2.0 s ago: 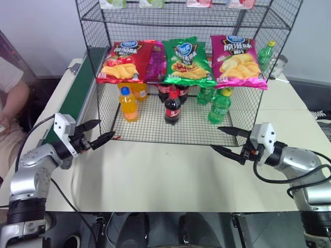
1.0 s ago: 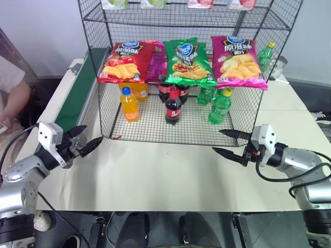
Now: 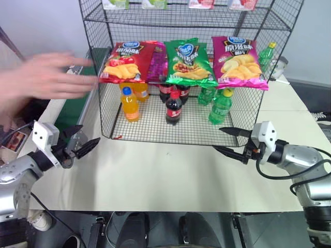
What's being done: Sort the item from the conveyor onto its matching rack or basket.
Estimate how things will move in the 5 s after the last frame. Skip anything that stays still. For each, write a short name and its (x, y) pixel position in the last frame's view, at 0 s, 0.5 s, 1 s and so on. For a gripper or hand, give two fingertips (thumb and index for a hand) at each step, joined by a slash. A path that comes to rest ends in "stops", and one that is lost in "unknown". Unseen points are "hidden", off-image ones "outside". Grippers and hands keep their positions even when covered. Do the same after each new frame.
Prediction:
green chip bag: (189, 64) (155, 48) (87, 32) (2, 70) (3, 94) (14, 84) (34, 31) (98, 55) (96, 60) (86, 73) (81, 85)
left gripper: (83, 125)/(100, 138) (87, 125)/(104, 138) (91, 125)/(108, 138) (94, 129)/(110, 142) (93, 132)/(108, 144) (94, 131)/(109, 145) (94, 129)/(109, 143) (92, 127)/(107, 142) (87, 127)/(104, 142) (78, 128)/(96, 145) (57, 137)/(78, 157)
right gripper: (219, 129)/(212, 146) (218, 129)/(212, 146) (217, 129)/(210, 147) (215, 129)/(208, 146) (212, 128)/(206, 146) (210, 127)/(204, 145) (207, 129)/(202, 146) (207, 128)/(202, 146) (207, 128)/(202, 146) (197, 129)/(192, 149) (179, 133)/(175, 159)
hand on the left: (72, 54)/(93, 63) (91, 28)/(103, 38) (35, 3)/(41, 13) outside outside outside (18, 22)/(17, 29) (90, 52)/(90, 59) (89, 64)/(95, 71) (17, 100)/(26, 109) (12, 146)/(14, 151)
hand on the right: (5, 129)/(14, 128) (3, 131)/(14, 130) (2, 131)/(14, 130) (2, 113)/(12, 119) outside (5, 97)/(8, 105) (11, 98)/(23, 104) (19, 102)/(27, 109) (18, 104)/(28, 111) (16, 105)/(27, 115) (12, 106)/(24, 121)

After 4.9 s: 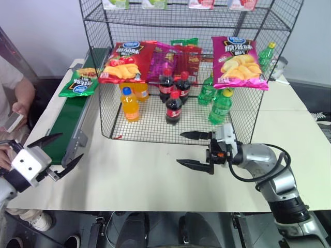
green chip bag: (82, 82) (76, 95) (70, 110) (58, 131) (51, 150) (52, 157) (80, 150) (107, 143) (129, 137) (138, 140) (148, 144)
left gripper: (63, 133)/(84, 153) (34, 150)/(53, 172) (16, 157)/(36, 176) (26, 156)/(44, 174) (32, 157)/(48, 173) (44, 161)/(49, 163) (67, 148)/(72, 150) (90, 135)/(95, 137) (108, 126)/(112, 128) (115, 128)/(119, 129) (122, 129)/(127, 130)
right gripper: (180, 134)/(176, 160) (175, 129)/(173, 156) (171, 129)/(169, 156) (172, 128)/(170, 155) (175, 129)/(173, 155) (177, 127)/(176, 152) (181, 129)/(185, 150) (185, 130)/(195, 148) (185, 134)/(197, 149) (177, 140)/(181, 150) (169, 146)/(166, 151)
hand on the left: (10, 147)/(11, 153) (20, 143)/(22, 146) (13, 143)/(16, 145) (8, 146)/(11, 149) (10, 145)/(13, 148) (10, 145)/(13, 148) outside outside outside outside (12, 145)/(16, 148)
hand on the right: (12, 106)/(24, 122) (12, 105)/(24, 119) (6, 114)/(22, 121) (2, 116)/(15, 123) (2, 115)/(14, 123) (2, 115)/(14, 123) outside outside outside outside (1, 115)/(16, 123)

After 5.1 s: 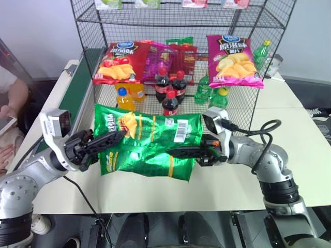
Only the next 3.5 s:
green chip bag: (148, 144) (156, 113) (170, 61) (183, 59) (189, 62) (184, 61) (183, 60) (186, 63)
left gripper: (117, 127)/(126, 133) (93, 116)/(100, 128) (93, 105)/(107, 117) (96, 107)/(112, 121) (96, 107)/(112, 121) (100, 110)/(116, 124) (100, 114)/(117, 128) (99, 120)/(116, 134)
right gripper: (168, 146)/(165, 151) (174, 122)/(172, 124) (193, 72)/(191, 67) (191, 70)/(192, 65) (193, 71)/(195, 68) (186, 61)/(191, 54) (179, 72)/(189, 58) (175, 101)/(192, 84)
hand on the right: (1, 115)/(16, 123) (1, 114)/(13, 121) (1, 116)/(16, 123) (2, 114)/(17, 122) (5, 112)/(16, 122) (5, 114)/(16, 122) (5, 112)/(17, 122) (7, 106)/(20, 119)

